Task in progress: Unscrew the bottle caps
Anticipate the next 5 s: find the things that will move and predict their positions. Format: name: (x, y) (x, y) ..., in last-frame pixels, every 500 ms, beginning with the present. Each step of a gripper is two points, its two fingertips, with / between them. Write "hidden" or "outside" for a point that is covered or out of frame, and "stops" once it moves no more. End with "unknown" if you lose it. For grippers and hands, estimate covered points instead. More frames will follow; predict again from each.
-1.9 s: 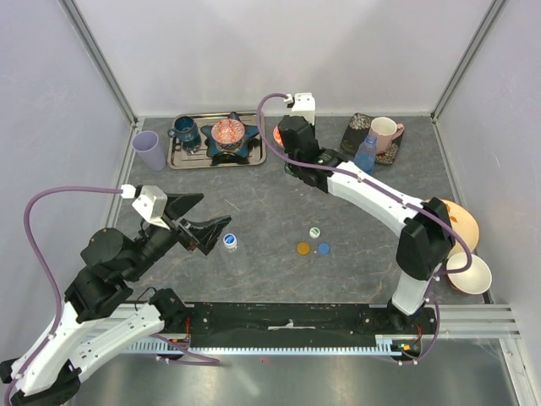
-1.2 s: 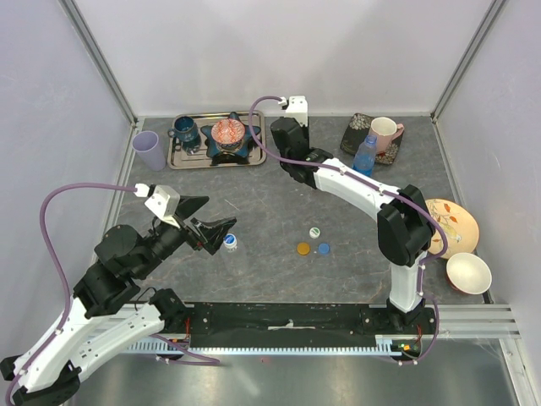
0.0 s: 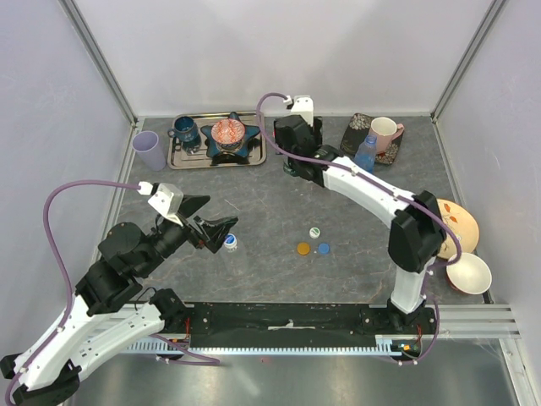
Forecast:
clear plastic bottle: (233, 256) (233, 256) (233, 256) (233, 256) (248, 241) (273, 244) (278, 247) (265, 236) (264, 235) (256, 215) (253, 207)
blue and white bottle cap: (230, 241) hidden hidden hidden hidden hidden hidden hidden (291, 206) (277, 186) hidden
robot's left gripper: (211, 196)/(237, 215) (173, 193)/(204, 203) (151, 205)/(181, 209) (150, 209)/(179, 212) (162, 203)/(192, 207) (255, 191)/(271, 219) (292, 208)/(292, 241) (292, 219)/(289, 251) (291, 225)/(289, 247) (271, 197)/(282, 216) (261, 192)/(279, 208)
robot's right gripper: (287, 140)/(312, 138) (259, 188)/(284, 176) (221, 245)/(243, 225) (225, 239)/(235, 230) (247, 224)/(256, 217) (286, 216)/(295, 211) (292, 217)/(301, 210) (282, 207)/(290, 201) (278, 210)/(287, 202) (280, 177)/(306, 168) (255, 176)/(284, 170)

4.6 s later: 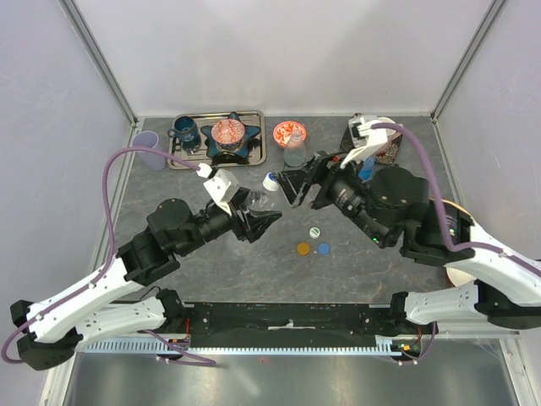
clear plastic bottle: (253, 208) (253, 207) (253, 206) (253, 205) (257, 226) (262, 248) (266, 261) (270, 245) (270, 224) (261, 211) (258, 207)
blue and white bottle cap: (272, 179) hidden hidden hidden hidden hidden (297, 243) (302, 222) (303, 199) hidden hidden
robot's left gripper: (266, 194)/(281, 212) (259, 191)/(278, 206) (257, 190)/(276, 206) (256, 191)/(275, 207) (269, 209)/(280, 233) (290, 244)/(283, 269) (297, 263)/(282, 284) (300, 243)/(292, 266) (289, 203)/(300, 225) (272, 185)/(291, 203) (267, 183)/(287, 200)
robot's right gripper: (275, 171)/(303, 164) (256, 176)/(283, 170) (263, 172)/(282, 170) (262, 175)/(272, 174) (266, 199)/(273, 192) (280, 238)/(281, 225) (285, 256)/(283, 241) (289, 234)/(300, 197) (302, 164)/(330, 151) (273, 174)/(300, 169) (276, 178)/(295, 175)

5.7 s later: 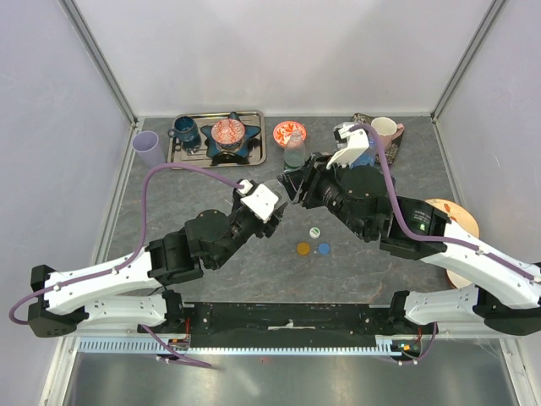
clear plastic bottle: (259, 207) (262, 221) (266, 236) (271, 259) (273, 258) (277, 239) (270, 216) (261, 202) (254, 207) stops
blue and white bottle cap: (283, 178) (289, 195) (296, 215) (300, 242) (304, 242) (309, 217) (298, 187) (286, 171) (279, 174) stops
robot's left gripper: (267, 185)/(287, 202) (269, 188)/(288, 206) (296, 223)/(296, 249) (303, 257)/(284, 278) (304, 255)/(289, 274) (305, 234)/(300, 255) (289, 195)/(303, 216) (268, 180)/(288, 196) (264, 182)/(285, 198) (261, 182)/(282, 197) (259, 183)/(280, 198)
robot's right gripper: (281, 175)/(294, 173) (281, 179)/(291, 177) (287, 215)/(291, 202) (293, 251)/(291, 236) (299, 262)/(296, 230) (299, 225)/(315, 186) (292, 172)/(323, 161) (281, 172)/(311, 167) (277, 167)/(304, 163) (273, 169)/(290, 166) (272, 172)/(282, 170)

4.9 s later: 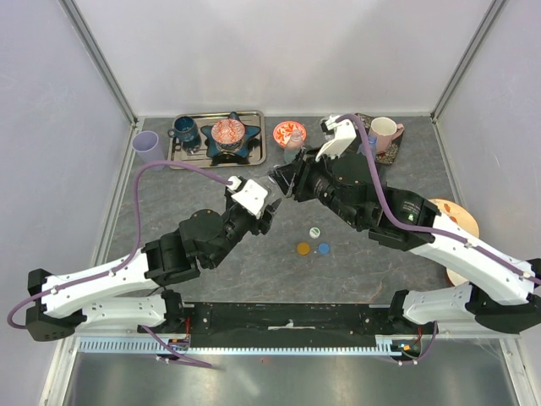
clear plastic bottle: (252, 203) (256, 210) (269, 239) (267, 252) (266, 247) (267, 236) (267, 222) (253, 205) (249, 200) stops
blue and white bottle cap: (277, 169) (280, 181) (299, 217) (297, 234) (297, 227) (297, 212) (294, 189) (276, 172) hidden hidden (265, 162)
robot's left gripper: (260, 183)/(281, 198) (271, 193)/(286, 213) (300, 232)/(292, 256) (297, 247)/(282, 268) (296, 240)/(284, 260) (296, 230)/(287, 251) (290, 201)/(294, 222) (267, 179)/(285, 195) (259, 175)/(279, 190) stops
robot's right gripper: (272, 171)/(282, 169) (274, 184)/(283, 178) (293, 225)/(295, 211) (293, 244)/(292, 229) (292, 240)/(293, 217) (295, 230)/(301, 197) (298, 165)/(322, 150) (275, 157)/(303, 153) (261, 160)/(288, 155) (263, 159)/(284, 155) (263, 161)/(270, 160)

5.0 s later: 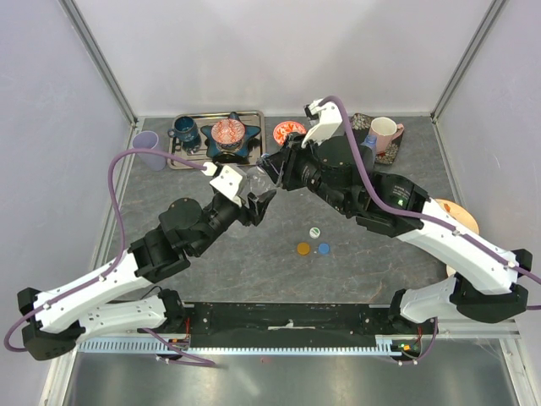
clear plastic bottle: (249, 198) (257, 216) (265, 234) (266, 243) (233, 237) (215, 234) (215, 237) (216, 237) (237, 232) (252, 226) (256, 224)
blue and white bottle cap: (265, 162) (282, 194) (299, 226) (316, 237) (314, 205) hidden hidden (282, 253) stops
robot's left gripper: (255, 175)/(275, 190) (277, 191)/(287, 214) (300, 239)/(289, 263) (302, 239)/(290, 259) (258, 219)/(262, 243) (230, 213)/(242, 232) (229, 216)/(241, 234) (230, 216)/(241, 234) (253, 214)/(263, 234) (276, 209)/(284, 228) (277, 207)/(285, 226)
robot's right gripper: (262, 161)/(270, 160) (275, 183)/(281, 177) (295, 235)/(295, 222) (318, 229)/(318, 216) (312, 203)/(320, 199) (284, 243)/(291, 240) (279, 253)/(288, 248) (272, 248)/(292, 240) (279, 168)/(305, 157) (269, 207)/(290, 191) (270, 204)/(286, 192)

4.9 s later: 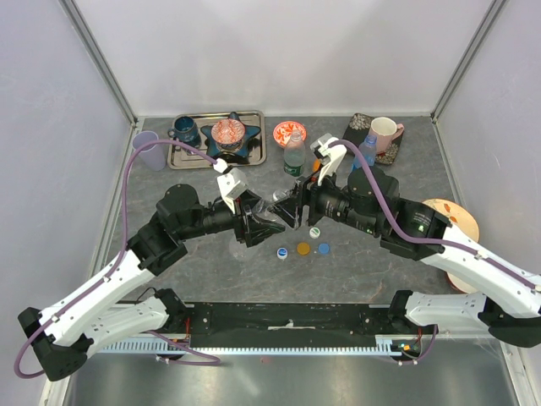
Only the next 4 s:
clear plastic bottle: (256, 224) (256, 223) (266, 217) hidden hidden hidden hidden hidden hidden
robot's left gripper: (277, 207)/(285, 226) (276, 207)/(284, 226) (244, 193)/(265, 215) (161, 205)/(188, 220) (178, 215)/(205, 228) (184, 216)/(211, 229) (191, 216)/(217, 229) (194, 216)/(220, 229) (195, 215)/(222, 228)
robot's right gripper: (270, 205)/(287, 193) (269, 201)/(278, 194) (275, 193)/(284, 187) (259, 160)/(270, 156) (254, 139)/(264, 137) (258, 143)/(268, 142) (257, 146)/(268, 144) (256, 149)/(275, 145) (255, 145)/(275, 142)

